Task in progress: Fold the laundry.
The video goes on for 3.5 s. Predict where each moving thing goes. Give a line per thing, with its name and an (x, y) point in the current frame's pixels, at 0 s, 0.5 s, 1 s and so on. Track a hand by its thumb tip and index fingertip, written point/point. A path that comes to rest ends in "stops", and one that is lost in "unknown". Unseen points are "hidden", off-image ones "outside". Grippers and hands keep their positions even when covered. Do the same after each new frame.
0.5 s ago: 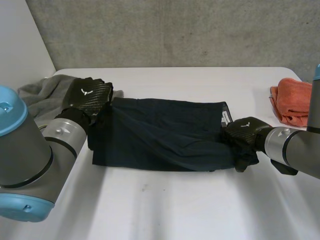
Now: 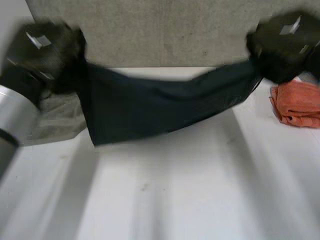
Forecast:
black shorts: (162, 101) (163, 108) (165, 115) (167, 122) (177, 126) (186, 130) (187, 133) (188, 134)
left robot hand: (78, 66)/(83, 47) (92, 92)/(95, 77) (106, 119)/(106, 106) (119, 145)/(118, 135) (130, 112)/(129, 102) (138, 86)/(138, 77) (138, 88)/(132, 83) (138, 89)/(128, 86)
right robot hand: (254, 62)/(250, 49) (242, 82)/(238, 71) (229, 102)/(226, 93) (217, 122)/(214, 115) (227, 118)/(225, 112) (236, 118)/(235, 112) (242, 131)/(241, 124) (246, 140)/(245, 131)

